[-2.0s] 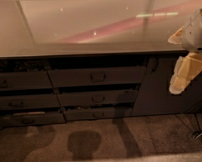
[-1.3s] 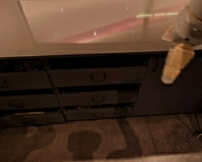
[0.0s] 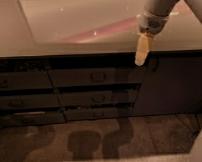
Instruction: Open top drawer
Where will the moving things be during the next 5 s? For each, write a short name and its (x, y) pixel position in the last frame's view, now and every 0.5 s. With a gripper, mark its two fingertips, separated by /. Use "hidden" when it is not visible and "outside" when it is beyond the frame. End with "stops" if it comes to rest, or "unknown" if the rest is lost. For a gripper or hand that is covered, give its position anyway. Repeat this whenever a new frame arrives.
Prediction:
robot gripper with yellow fingers: (139, 34)/(139, 64) (136, 37)/(136, 67) (130, 48)/(132, 77) (128, 54)/(130, 83) (127, 57)/(129, 84) (126, 62)/(127, 89) (124, 67)/(125, 93) (117, 61)/(125, 92) (112, 59)/(123, 92) (113, 60)/(123, 92) (115, 62)/(125, 92)

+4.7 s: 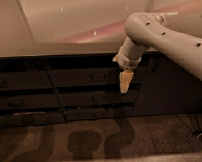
robot gripper with yellow fingers: (113, 60)/(123, 92) (115, 63)/(125, 92) (118, 66)/(127, 92) (119, 69)/(128, 94) (117, 72)/(128, 99) (116, 74)/(128, 102) (119, 67)/(130, 95) (124, 62)/(133, 88) (127, 64)/(135, 90) (129, 66)/(135, 91) (128, 65)/(133, 90)

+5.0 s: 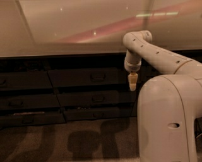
robot gripper with yellow fingers: (128, 65)/(133, 90) (128, 66)/(132, 89) (128, 69)/(131, 86) (128, 72)/(129, 83) (128, 76)/(128, 79) stops

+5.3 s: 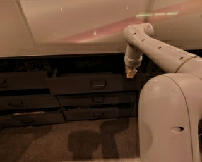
robot gripper with yellow fingers: (128, 75)/(129, 78) (128, 76)/(129, 78) (128, 76)/(129, 78) (128, 77)/(130, 79) (128, 77)/(130, 80) (128, 78)/(130, 81) (128, 79)/(130, 82) stops

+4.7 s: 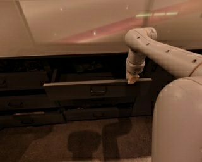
robot gripper with yellow fingers: (128, 80)/(130, 83) (128, 80)/(130, 83) (127, 79)/(129, 81) (127, 78)/(129, 79) (127, 75)/(129, 77) (128, 74)/(129, 75) (129, 74)/(131, 76) (129, 74)/(131, 76) (128, 74)/(130, 76) (128, 75)/(130, 77) (129, 78)/(131, 80)

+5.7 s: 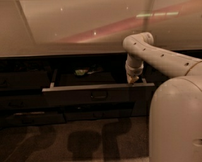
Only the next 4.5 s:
gray drawer with black handle: (98, 82) (99, 90) (100, 98) (100, 104) (100, 106) (100, 107) (100, 107) (101, 112) (101, 115) (101, 116)
green chip bag: (88, 70) (88, 76) (88, 85) (88, 91) (88, 92) (88, 93) (88, 93) (88, 99) (89, 102) (89, 103)
robot gripper with yellow fingers: (130, 83)/(131, 84) (132, 95)/(134, 96) (134, 107)/(136, 109) (135, 117)/(137, 118) (136, 119)/(138, 121) (137, 121)/(139, 122) (135, 115)/(140, 122) (131, 108)/(143, 129) (132, 110)/(142, 129) (135, 117)/(140, 124)

